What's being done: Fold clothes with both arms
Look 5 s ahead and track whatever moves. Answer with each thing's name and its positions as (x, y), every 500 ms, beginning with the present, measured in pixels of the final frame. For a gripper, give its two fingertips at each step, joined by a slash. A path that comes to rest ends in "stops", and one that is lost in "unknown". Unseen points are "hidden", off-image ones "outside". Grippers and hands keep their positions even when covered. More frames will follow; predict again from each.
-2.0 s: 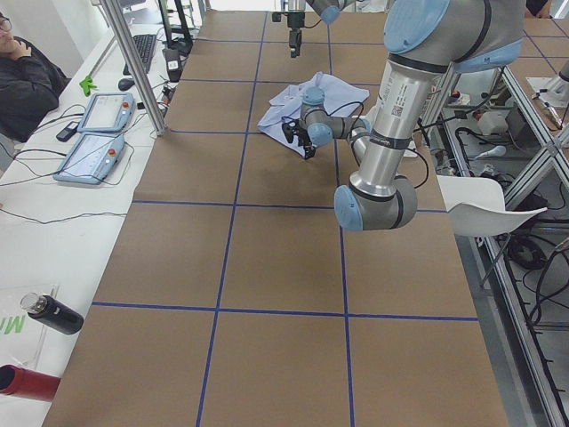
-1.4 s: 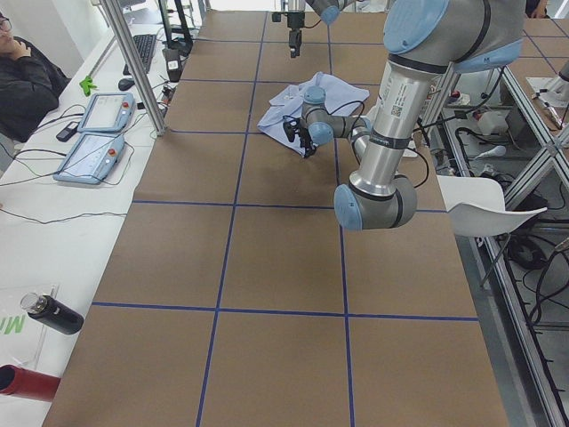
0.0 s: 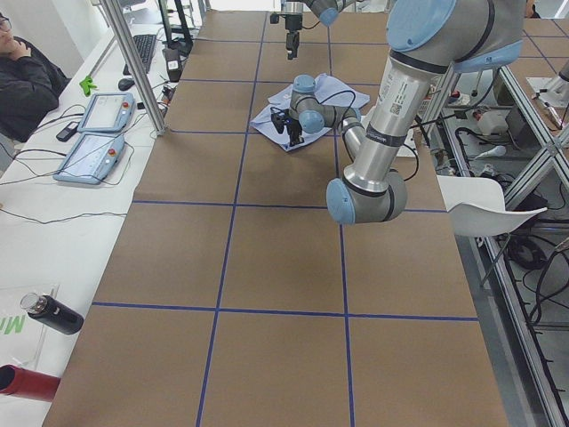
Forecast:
light blue shirt: (307, 111) (297, 115) (288, 120) (277, 123) (266, 125) (261, 127) stops
robot's left gripper: (291, 145)/(291, 145) (265, 146)/(265, 146) (240, 144)/(240, 144) (221, 139)/(221, 139) (207, 126)/(207, 126) (202, 125)/(202, 123) (203, 128)/(203, 112) (216, 141)/(216, 122) (230, 151)/(230, 131) (234, 155)/(234, 135) (236, 155)/(236, 134)
robot's right gripper: (291, 60)/(295, 58) (288, 60)/(292, 57) (285, 61)/(290, 58) (284, 62)/(288, 59) (283, 62)/(288, 59) (283, 62)/(287, 60) (281, 63)/(284, 60) (274, 75)/(275, 71) (268, 92)/(266, 84) (262, 109)/(259, 97) (264, 119)/(261, 106)

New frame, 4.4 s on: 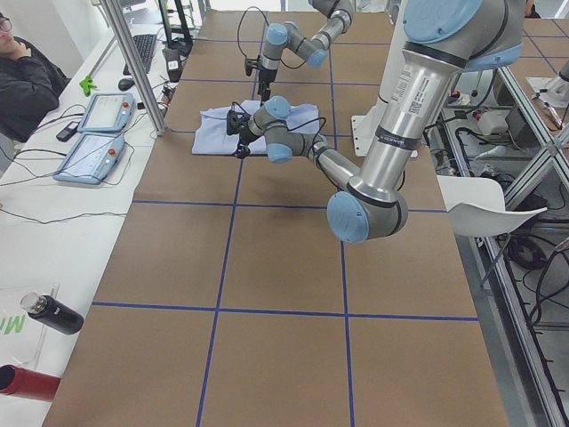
robot's left gripper: (233, 155)/(234, 135) (236, 155)/(236, 134) (240, 154)/(239, 133) (243, 153)/(243, 132) (245, 152)/(244, 132) (246, 152)/(245, 132) (248, 150)/(247, 130) (249, 144)/(248, 123) (249, 141)/(248, 120) (249, 135)/(249, 114) (250, 133)/(250, 112)
robot's right gripper: (263, 106)/(260, 94) (263, 118)/(260, 105) (266, 121)/(262, 108) (267, 121)/(263, 107) (266, 116)/(262, 102) (267, 108)/(263, 94) (267, 102)/(263, 88) (266, 96)/(262, 82) (264, 98)/(258, 85) (257, 107)/(252, 95) (248, 112)/(242, 99)

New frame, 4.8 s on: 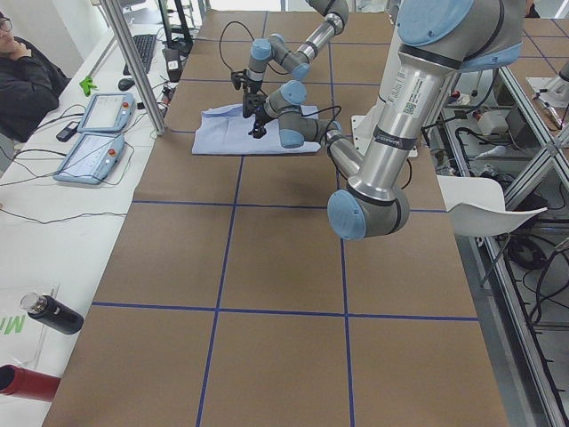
robot's left gripper: (250, 133)/(250, 112) (250, 132)/(250, 111) (250, 131)/(251, 109) (253, 130)/(253, 108) (277, 137)/(274, 116) (300, 145)/(295, 125) (311, 153)/(306, 136) (319, 152)/(315, 139) (320, 151)/(317, 141) stops
robot's right gripper: (251, 112)/(245, 99) (243, 107)/(238, 94) (239, 97)/(234, 84) (240, 94)/(234, 82) (253, 84)/(249, 74) (267, 75)/(265, 67) (274, 76)/(273, 68) stops

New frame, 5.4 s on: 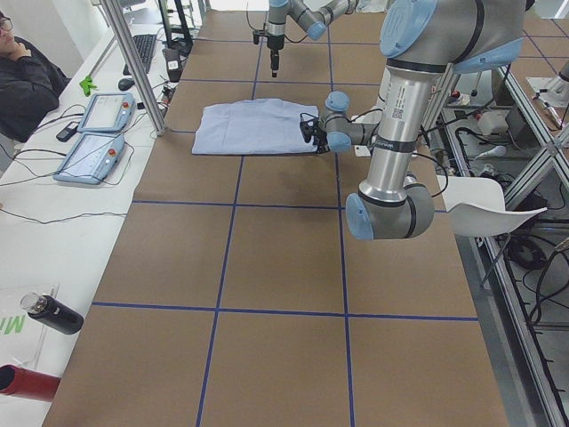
robot's right gripper: (275, 77)/(273, 70) (275, 78)/(274, 70) (276, 79)/(276, 71) (284, 87)/(287, 80) (296, 101)/(303, 93) (308, 111)/(315, 102) (308, 115)/(316, 105) stops

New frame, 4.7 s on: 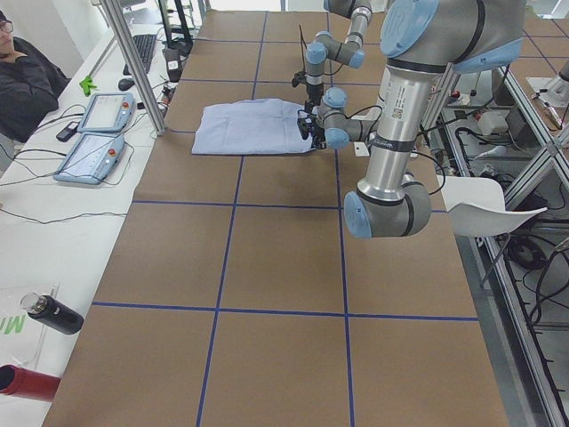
light blue shirt: (256, 128) (256, 128) (256, 128) (256, 128) (256, 128) (256, 127) (261, 127) (268, 126) (288, 125) (306, 125) (323, 125)
robot's left gripper: (313, 147)/(313, 146) (313, 147)/(313, 147) (313, 147)/(313, 147) (312, 147)/(312, 147) (312, 147)/(312, 147) (312, 146)/(312, 146) (316, 137)/(316, 137) (327, 126)/(327, 126) (344, 119)/(344, 119) (367, 112)/(367, 112) (378, 96)/(378, 96)
robot's right gripper: (310, 117)/(318, 106) (310, 117)/(318, 106) (311, 117)/(318, 107) (312, 117)/(317, 109) (313, 114)/(314, 113) (312, 111)/(313, 111) (314, 110)/(315, 109) (326, 104)/(326, 103) (343, 93)/(344, 93) (358, 81)/(358, 81) (365, 67)/(365, 67)

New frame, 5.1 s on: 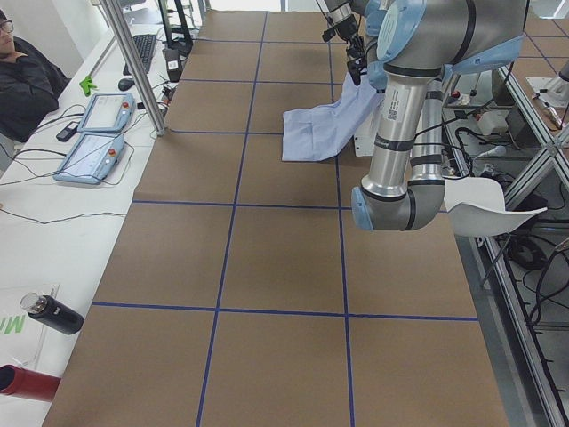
light blue shirt: (328, 125) (323, 127) (320, 129) (317, 132) (315, 134) (314, 135) (313, 135) (312, 134) (311, 135) stops
robot's left gripper: (379, 92)/(379, 92) (362, 90)/(362, 89) (351, 102)/(351, 102) (332, 111)/(332, 111) (315, 119)/(315, 118) (302, 127)/(302, 126) (294, 135)/(294, 135) (289, 140)/(289, 140) (284, 142)/(283, 140) (283, 147)/(274, 131) (286, 139)/(277, 122)
robot's right gripper: (364, 66)/(364, 65) (350, 72)/(350, 72) (329, 79)/(330, 79) (318, 89)/(319, 89) (312, 95)/(312, 95) (302, 101)/(302, 101) (295, 106)/(295, 106) (293, 108)/(293, 108) (286, 110)/(292, 106) (275, 105)/(287, 97) (281, 103)/(291, 96)

